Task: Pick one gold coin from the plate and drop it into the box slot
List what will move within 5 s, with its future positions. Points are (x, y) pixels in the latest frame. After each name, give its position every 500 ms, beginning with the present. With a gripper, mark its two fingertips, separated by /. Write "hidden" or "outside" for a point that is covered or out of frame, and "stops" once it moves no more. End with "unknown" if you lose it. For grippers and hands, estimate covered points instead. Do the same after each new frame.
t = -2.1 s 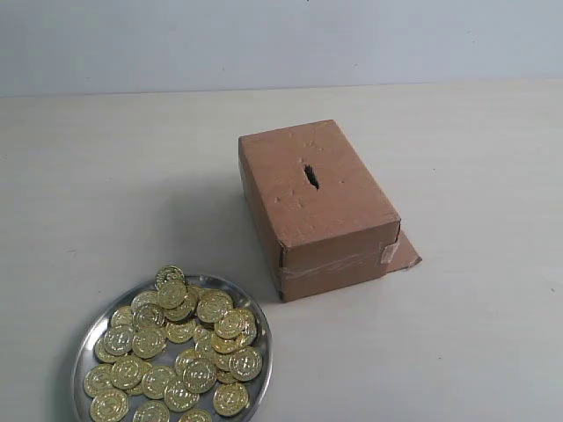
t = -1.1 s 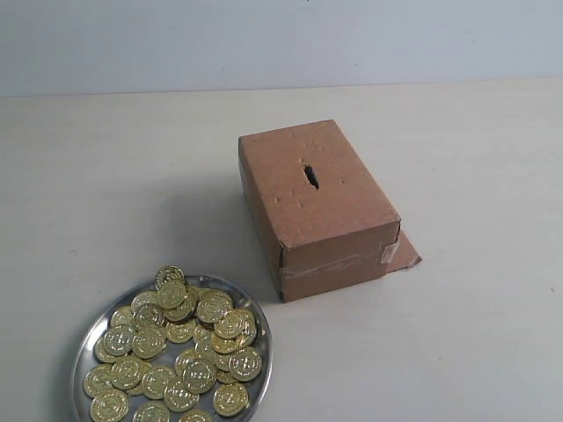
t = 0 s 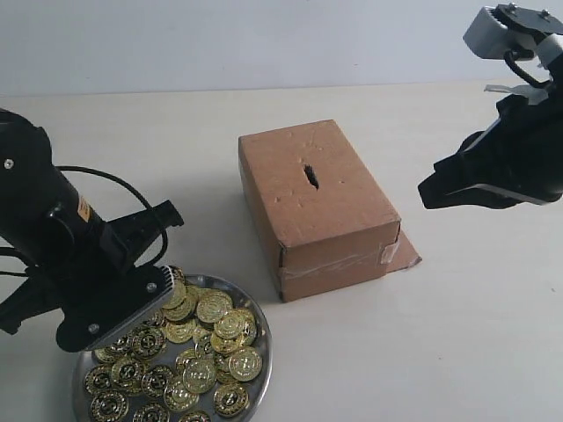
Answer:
robot's left gripper: (140, 302)/(140, 302) (144, 323)/(143, 324) (173, 322)/(124, 345) (173, 324)/(122, 346) (183, 333)/(132, 352) (177, 336)/(138, 350) (184, 333)/(137, 349) (180, 336)/(138, 350) (185, 335)/(136, 352) (193, 343)/(142, 358) (194, 346)/(143, 360)

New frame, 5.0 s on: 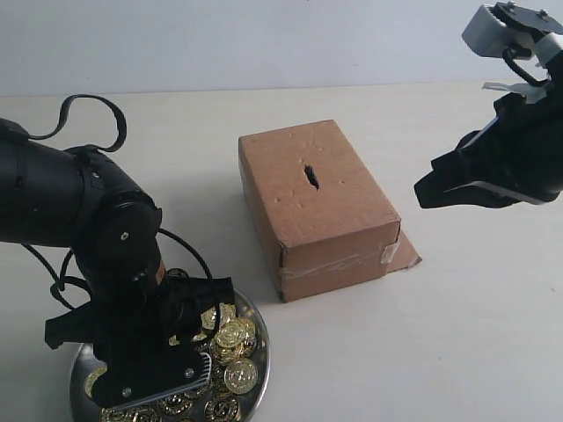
gold coin: hidden hidden hidden hidden (147, 244) (151, 230) (172, 228) (198, 213) (231, 192) hidden hidden
robot's left gripper: (194, 346)/(143, 360) (191, 352)/(150, 363) (200, 313)/(161, 335) (157, 241)/(133, 283) (151, 214)/(136, 262) (155, 199)/(145, 249) (177, 195)/(170, 247) (180, 195)/(173, 247) (113, 145)/(118, 202) (40, 161)/(40, 162) (39, 165)/(39, 166)
robot's right gripper: (416, 197)/(416, 197) (416, 197)/(416, 197) (415, 197)/(415, 197) (335, 220)/(335, 220) (205, 237)/(215, 238) (144, 213)/(198, 220) (147, 212)/(196, 219) (168, 214)/(170, 215) (301, 141)/(302, 141) (311, 160)/(312, 160) (311, 175)/(312, 175)

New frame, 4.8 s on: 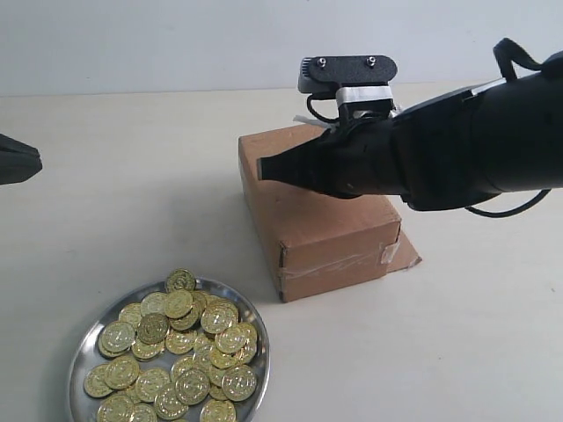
robot's left gripper: (39, 165)/(39, 166) (38, 165)/(39, 166) (37, 164)/(37, 165) outside (13, 254)/(14, 255) (19, 272)/(20, 272) (29, 289)/(30, 290) stops
robot's right gripper: (310, 170)/(311, 170) (313, 173)/(314, 173) (299, 162)/(326, 162) outside outside outside outside outside outside outside outside

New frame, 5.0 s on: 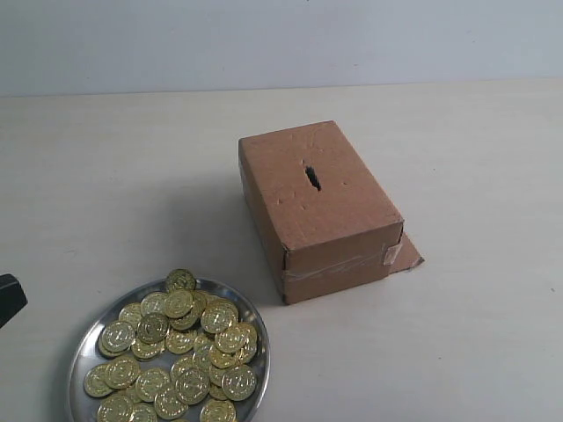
robot's left gripper: (30, 291)/(30, 291) (30, 291)/(31, 292) (30, 291)/(31, 292) (21, 284)/(22, 285) outside outside outside outside outside stops

